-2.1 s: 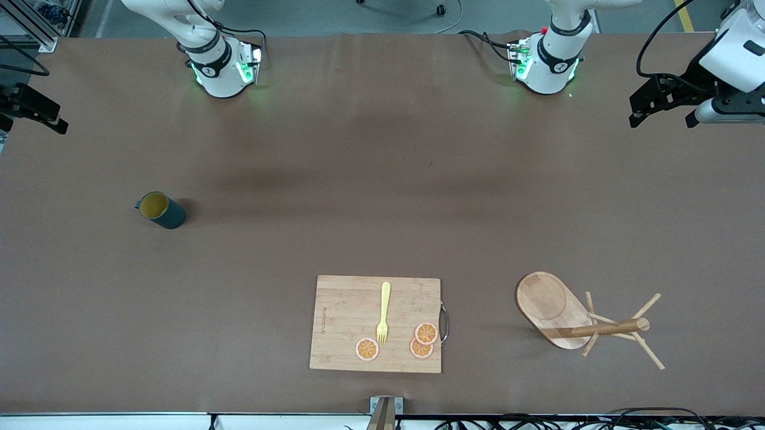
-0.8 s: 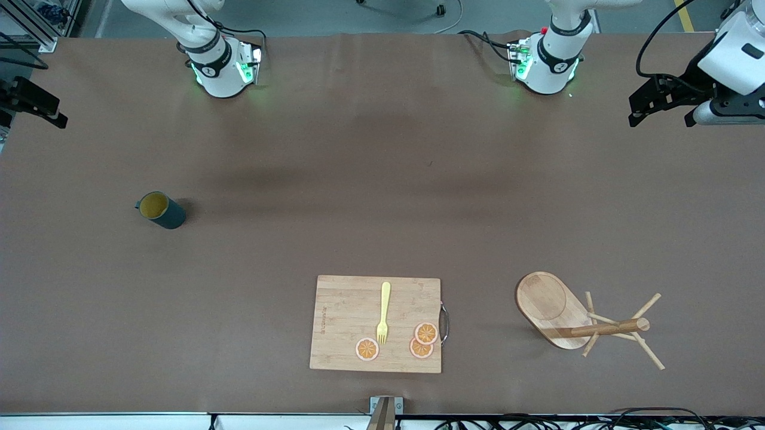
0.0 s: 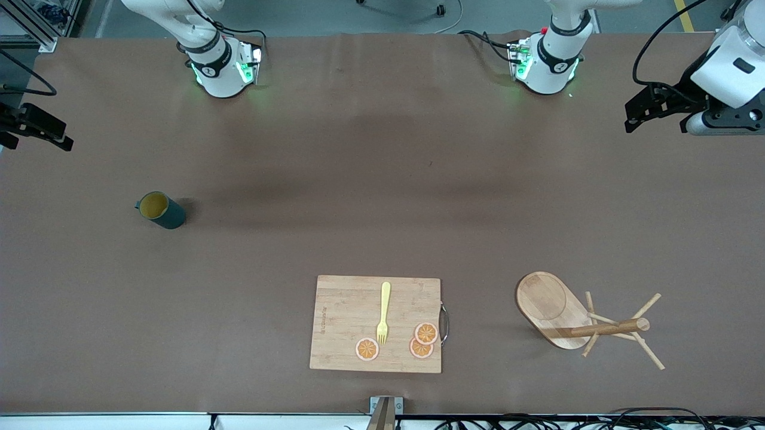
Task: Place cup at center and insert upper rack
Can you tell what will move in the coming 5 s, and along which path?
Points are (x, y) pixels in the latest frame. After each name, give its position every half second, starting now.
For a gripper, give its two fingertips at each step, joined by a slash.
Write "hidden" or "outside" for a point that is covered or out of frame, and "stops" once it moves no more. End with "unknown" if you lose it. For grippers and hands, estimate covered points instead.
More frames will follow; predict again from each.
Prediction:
dark teal cup: (161, 210) (161, 210) (161, 210) (161, 210) (161, 210) (164, 207) (175, 199) (216, 188) (306, 172) (375, 174) (389, 178)
robot's left gripper: (629, 129)/(680, 129) (628, 130)/(678, 130) (627, 131)/(678, 131) (627, 131)/(678, 131) (627, 131)/(678, 131) (627, 131)/(678, 131) (627, 131)/(678, 131) (627, 131)/(677, 131) (625, 132)/(676, 132) (623, 137)/(673, 137) (616, 151)/(665, 148)
robot's right gripper: (18, 144)/(69, 146) (22, 142)/(72, 143) (25, 174)/(71, 157) (93, 212)/(124, 191) (133, 219)/(159, 197) (141, 218)/(154, 207) (157, 209)/(158, 208) (200, 192)/(202, 192) (290, 168)/(292, 169) (367, 165)/(368, 166) (386, 174)/(387, 174)

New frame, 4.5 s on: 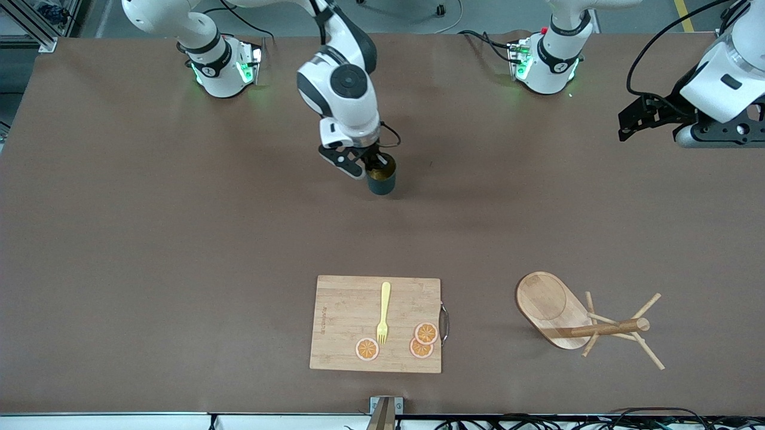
dark teal cup: (380, 174) (390, 178) (398, 182) (398, 182) (398, 182) (398, 182) (398, 182) (398, 182) (398, 182) (398, 182) (402, 187)
robot's left gripper: (622, 138)/(672, 138) (616, 152)/(664, 148) (606, 161)/(650, 149) (521, 150)/(563, 134) (437, 135)/(476, 125) (401, 130)/(435, 122) (380, 141)/(408, 134) (384, 159)/(410, 151) (385, 165)/(407, 157) (386, 168)/(404, 162) (395, 174)/(402, 171)
robot's right gripper: (370, 166)/(371, 167) (387, 174)/(388, 174) (376, 169)/(396, 178) (315, 165)/(350, 172) (187, 191)/(225, 181) (77, 201)/(116, 184) (23, 189)/(69, 179) (13, 184)/(62, 175) (13, 173)/(62, 164) outside/(48, 139) (0, 133)/(52, 128)

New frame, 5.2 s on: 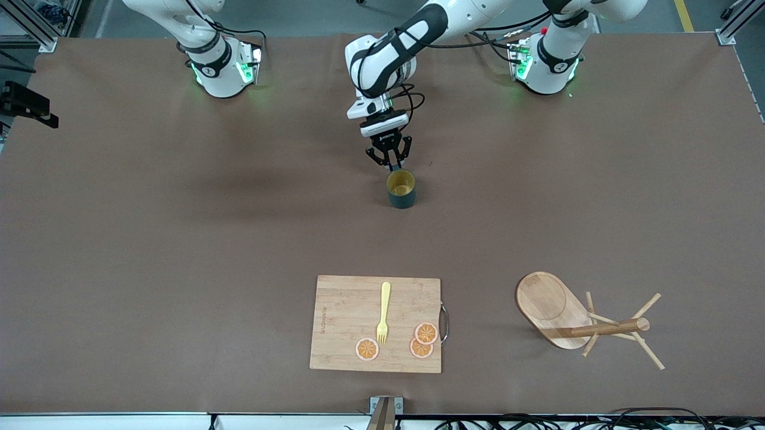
dark teal cup: (402, 189) (391, 191) (396, 197) (435, 219) (477, 241) (518, 262) (542, 287) (561, 303) (586, 314) (598, 320) (595, 322)
robot's left gripper: (395, 175)/(401, 173) (382, 177)/(389, 175) (377, 182)/(383, 178) (421, 206)/(426, 199) (475, 234)/(479, 226) (529, 257)/(530, 248) (550, 282)/(550, 273) (571, 297)/(570, 288) (597, 307)/(594, 297) (621, 314)/(617, 305) (614, 315)/(610, 306)
robot's right gripper: (3, 128)/(56, 123) (12, 126)/(64, 121) (23, 119)/(72, 116) (24, 115)/(74, 112) (22, 113)/(72, 110) (19, 106)/(69, 105) stops

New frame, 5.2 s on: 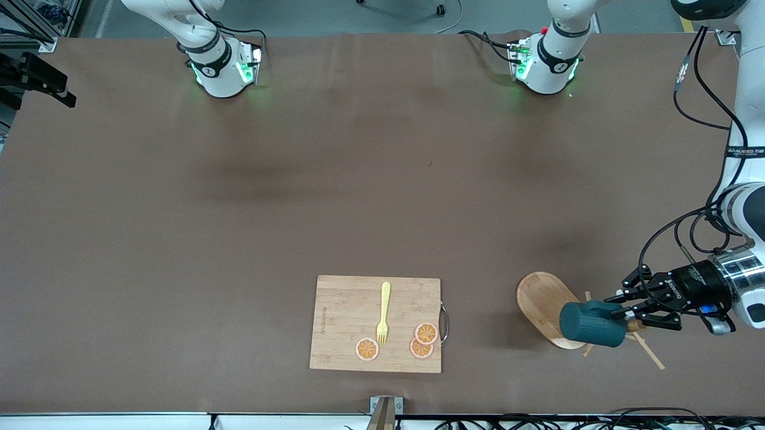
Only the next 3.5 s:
robot's left gripper: (613, 316)/(608, 305) (627, 325)/(612, 289) (633, 247)/(649, 221) (657, 185)/(703, 178) (625, 140)/(677, 137) (627, 137)/(678, 135) (628, 138)/(678, 136) (633, 138)/(684, 136)

